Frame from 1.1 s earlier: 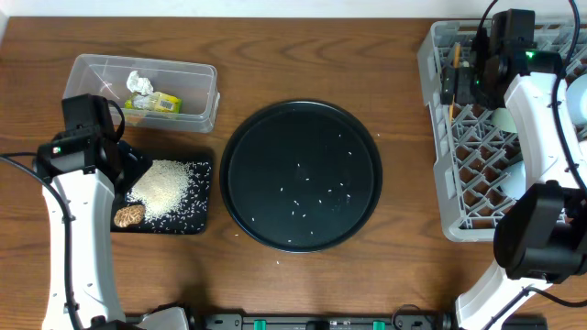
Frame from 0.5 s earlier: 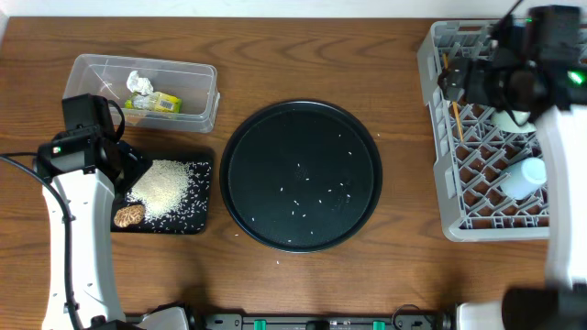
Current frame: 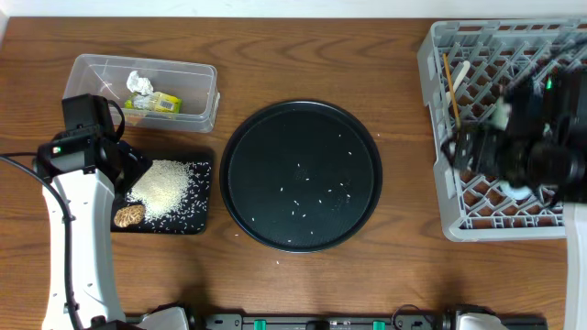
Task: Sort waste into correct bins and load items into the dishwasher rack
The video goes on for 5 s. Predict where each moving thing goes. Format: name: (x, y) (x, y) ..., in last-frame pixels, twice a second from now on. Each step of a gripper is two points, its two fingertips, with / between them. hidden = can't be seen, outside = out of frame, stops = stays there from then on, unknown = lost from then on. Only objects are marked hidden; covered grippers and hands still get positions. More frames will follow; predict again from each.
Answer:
left gripper: (117, 174)/(139, 160) (117, 174)/(139, 160) (117, 174)/(139, 160) (117, 174)/(139, 160) (117, 174)/(139, 160) (117, 174)/(139, 160) (117, 174)/(139, 160) (117, 174)/(139, 160) (117, 174)/(139, 160) (110, 183)/(131, 166) (99, 197)/(117, 176)
right gripper: (445, 148)/(468, 128) (430, 214)/(477, 204) (425, 229)/(492, 218) (424, 223)/(490, 214) (422, 210)/(485, 204) (421, 197)/(480, 193) (420, 189)/(477, 187) stops

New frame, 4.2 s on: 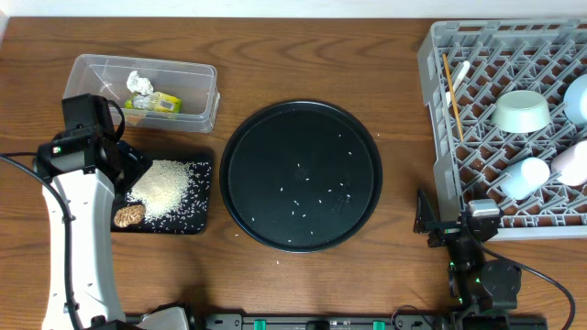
left gripper: (117, 174)/(139, 160) (106, 189)/(126, 170) (94, 203)/(112, 180) (86, 225)/(105, 194) (102, 232)/(128, 198) (107, 203)/(141, 179) (114, 191)/(155, 171) (120, 196)/(168, 177) (123, 198)/(175, 179) (125, 195)/(178, 180) (126, 192)/(180, 181)

